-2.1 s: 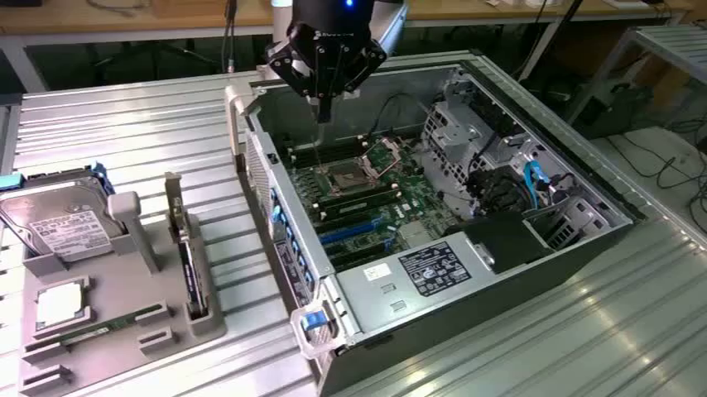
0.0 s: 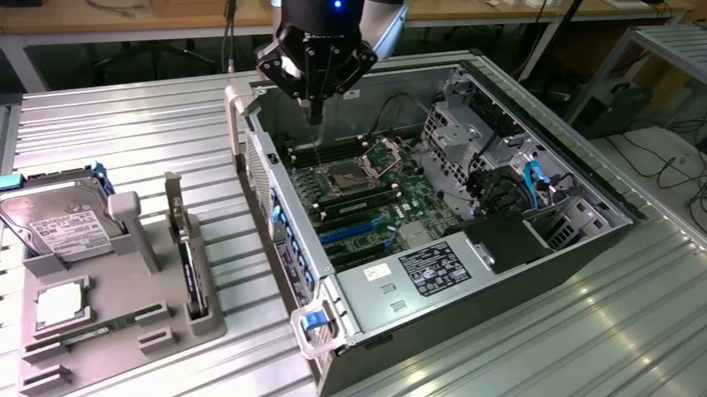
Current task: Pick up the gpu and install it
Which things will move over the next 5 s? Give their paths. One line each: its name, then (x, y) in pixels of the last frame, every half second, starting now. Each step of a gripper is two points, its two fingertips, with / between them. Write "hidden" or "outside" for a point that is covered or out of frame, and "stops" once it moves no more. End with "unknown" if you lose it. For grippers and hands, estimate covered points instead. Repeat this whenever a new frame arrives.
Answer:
gripper: (314, 120)/(313, 120) (312, 121)/(311, 121) (309, 122)/(308, 122) (304, 123)/(304, 123) (301, 124)/(300, 124) (298, 126)/(297, 126) (295, 128)/(295, 128) (292, 130)/(292, 130) (288, 132)/(287, 132) (282, 134)/(282, 135) (277, 137)/(276, 137)

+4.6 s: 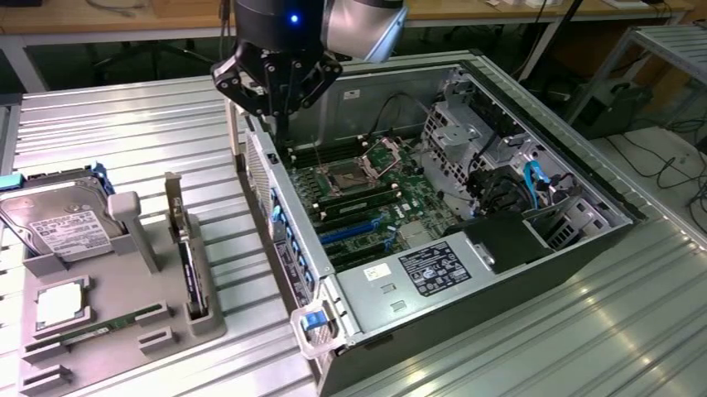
gripper: (281, 135)/(281, 135) (275, 138)/(275, 138) (270, 140)/(269, 141) (264, 143)/(264, 143) (260, 145)/(259, 145) (256, 147)/(255, 147) (251, 149)/(250, 149) (246, 153)/(246, 153) (241, 156)/(240, 156) (235, 160)/(234, 160) (227, 164)/(226, 164)

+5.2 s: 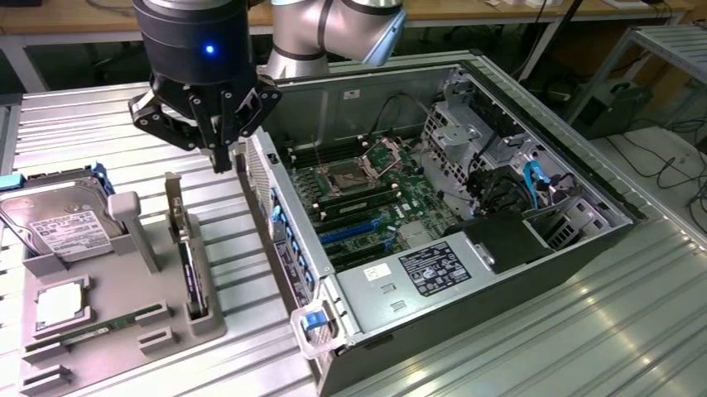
gripper: (223, 166)/(222, 166) (214, 170)/(213, 170) (204, 174)/(203, 174) (183, 182)/(183, 182) (171, 187)/(170, 187) (159, 191)/(159, 191) (156, 193)/(155, 193) (156, 193)/(155, 193) (156, 193)/(155, 193) (161, 191)/(150, 194) (171, 188)/(140, 197)

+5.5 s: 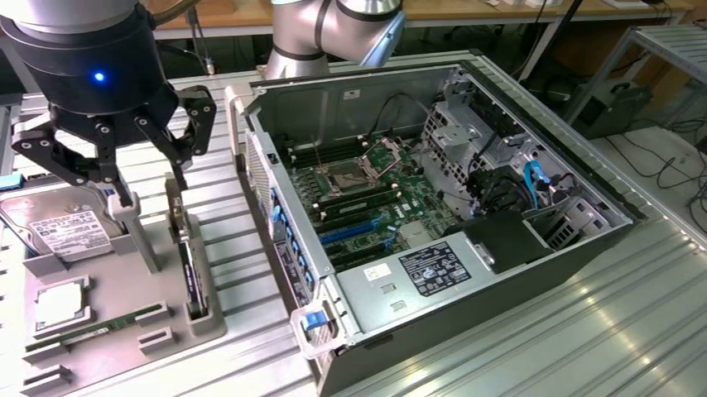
gripper: (179, 185)/(130, 199) (180, 186)/(131, 200) (180, 188)/(131, 201) (181, 194)/(133, 207) (183, 197)/(135, 211) (186, 198)/(139, 212) (188, 202)/(142, 216) (190, 206)/(142, 221) (196, 209)/(139, 226) (200, 213)/(143, 231) (201, 218)/(146, 235)

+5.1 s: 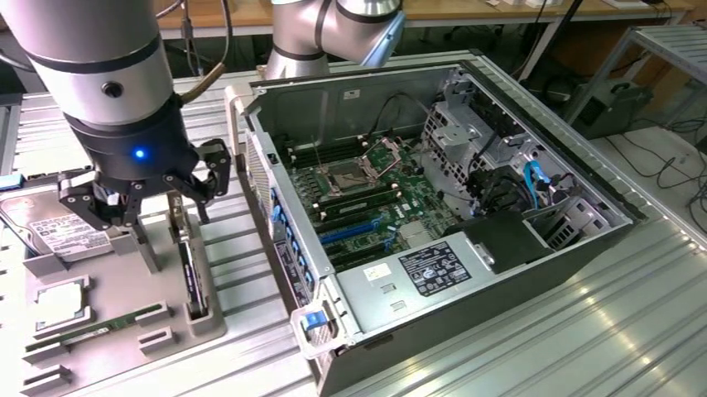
gripper: (201, 219)/(146, 236) (204, 224)/(150, 242) (206, 229)/(153, 246) (208, 233)/(156, 250) (214, 236)/(163, 252) (215, 240)/(165, 256) (216, 243)/(168, 259) (217, 246)/(169, 262) stops

